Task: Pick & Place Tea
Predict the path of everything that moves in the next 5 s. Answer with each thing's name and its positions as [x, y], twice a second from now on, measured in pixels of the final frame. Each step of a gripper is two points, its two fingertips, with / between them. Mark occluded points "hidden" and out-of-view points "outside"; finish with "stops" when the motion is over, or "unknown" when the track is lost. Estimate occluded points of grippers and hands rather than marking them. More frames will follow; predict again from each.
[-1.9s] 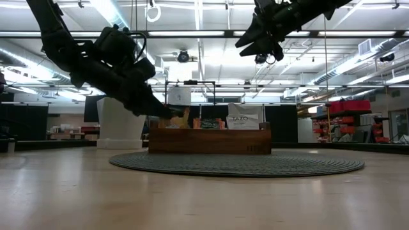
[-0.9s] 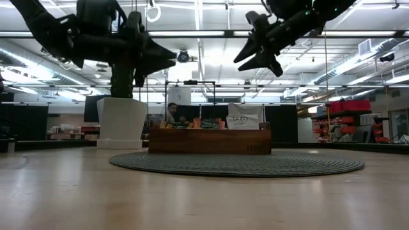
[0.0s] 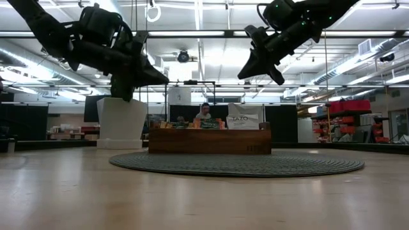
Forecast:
robot's left gripper: [169, 81]/[169, 81] [162, 96]/[162, 96] [168, 88]/[168, 88] [183, 71]/[183, 71] [198, 80]/[198, 80] [188, 106]/[188, 106] [182, 113]/[182, 113] [180, 117]/[178, 114] [172, 128]/[169, 126] [168, 137]/[164, 136] [170, 143]/[166, 142]
robot's right gripper: [238, 77]/[238, 78] [239, 79]/[240, 79] [244, 83]/[244, 83] [249, 89]/[249, 89] [263, 98]/[263, 98] [273, 103]/[274, 104] [273, 103]/[273, 104] [269, 101]/[270, 101] [268, 100]/[269, 101] [268, 100]/[268, 100] [266, 98]/[266, 98]

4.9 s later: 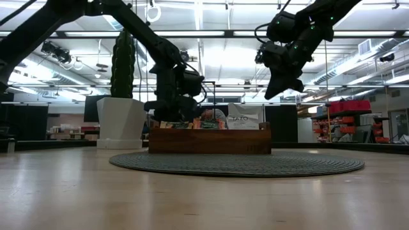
orange peach tea packet: hidden hidden hidden hidden hidden [226, 50] [233, 24] [243, 5] [244, 1] [247, 11] [251, 23]
robot's left gripper: [169, 143]/[165, 142] [170, 147]/[167, 146] [167, 146]/[167, 146] [184, 125]/[184, 125] [209, 90]/[209, 90] [226, 45]/[226, 45] [232, 24]/[232, 24] [230, 7]/[230, 7] outside [237, 0]/outside [225, 16]/[227, 13]
robot's right gripper: [266, 98]/[266, 98] [264, 97]/[264, 97] [263, 97]/[263, 97] [262, 96]/[262, 97] [252, 80]/[252, 80] [240, 49]/[240, 49] [235, 28]/[238, 32] [238, 2]/[243, 12] outside/[245, 8] [241, 5]/[241, 6] [258, 27]/[258, 27]

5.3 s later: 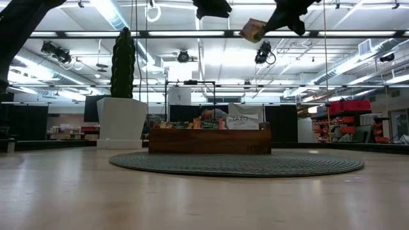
orange peach tea packet: [253, 31] [249, 34] [249, 35] [250, 28] [249, 19] [249, 9] hidden hidden hidden hidden [262, 16]
robot's left gripper: [229, 15]/[231, 8] [237, 27]/[239, 18] [243, 27]/[243, 20] [240, 28]/[240, 28] [236, 29]/[236, 28] [238, 11]/[238, 11] outside outside outside outside [238, 4]/outside
robot's right gripper: [265, 31]/[265, 31] [262, 35]/[262, 35] [262, 33]/[262, 33] [263, 34]/[263, 34] [254, 23]/[256, 27] [250, 32]/[253, 38] [260, 16]/[263, 23] outside/[267, 3] outside outside [274, 15]/[274, 15]

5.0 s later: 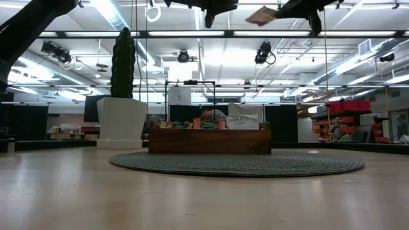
orange peach tea packet: [262, 16] [256, 22] [250, 26] [246, 27] [242, 28] [240, 27] hidden hidden hidden [192, 59] [179, 90]
robot's left gripper: [238, 4]/outside outside [240, 15]/[241, 4] [238, 23]/[239, 12] [239, 17]/[239, 16] [233, 14]/[233, 14] outside outside [209, 12]/[209, 12] [186, 47]/[186, 47] [172, 79]/[172, 79]
robot's right gripper: [274, 15]/[274, 15] [267, 20]/[267, 20] [259, 28]/[259, 28] [250, 19]/[250, 19] [251, 23]/[251, 23] [250, 15]/[251, 17] [253, 15]/[255, 20] [253, 17]/[255, 21] [255, 20]/[257, 24] [255, 21]/[257, 25] [250, 30]/[253, 34]

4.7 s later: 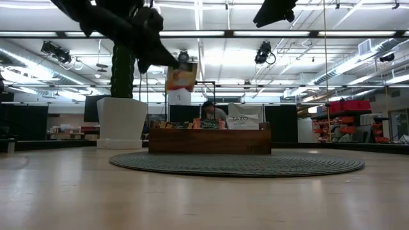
orange peach tea packet: [181, 77] [177, 99] [175, 118] [175, 128] [173, 129] stops
robot's left gripper: [178, 64]/[178, 64] [172, 86]/[172, 86] [173, 105]/[173, 105] [172, 115]/[172, 115] [171, 116]/[172, 114] [175, 109]/[178, 102] [178, 63]/[180, 54] [166, 23]/[166, 12] [157, 8]/outside outside outside
robot's right gripper: [254, 23]/[257, 27] [248, 34]/[251, 38] [247, 36]/[250, 40] [247, 36]/[250, 40] [247, 36]/[250, 40] [247, 36]/[250, 39] [229, 50]/[232, 54] [211, 73]/[215, 78] [203, 95]/[207, 100] [203, 98]/[204, 98] [195, 106]/[195, 106]

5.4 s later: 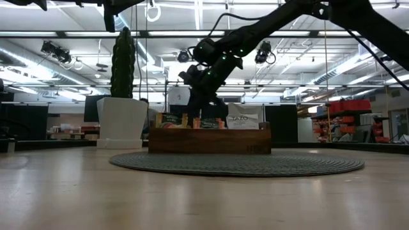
robot's left gripper: outside [146, 5]/outside [147, 46]/[148, 40] [152, 71]/[152, 70] [163, 82]/[163, 82] [191, 96]/[191, 96] [186, 109]/[186, 109] [183, 118]/[183, 118] [187, 126]/[187, 126] [178, 133]/[178, 133] [178, 142]/[178, 142]
robot's right gripper: [186, 114]/[186, 114] [192, 120]/[192, 120] [199, 123]/[199, 123] [201, 97]/[201, 97] [234, 76]/[234, 76] [268, 66]/[268, 66] [281, 75]/[281, 75] stops

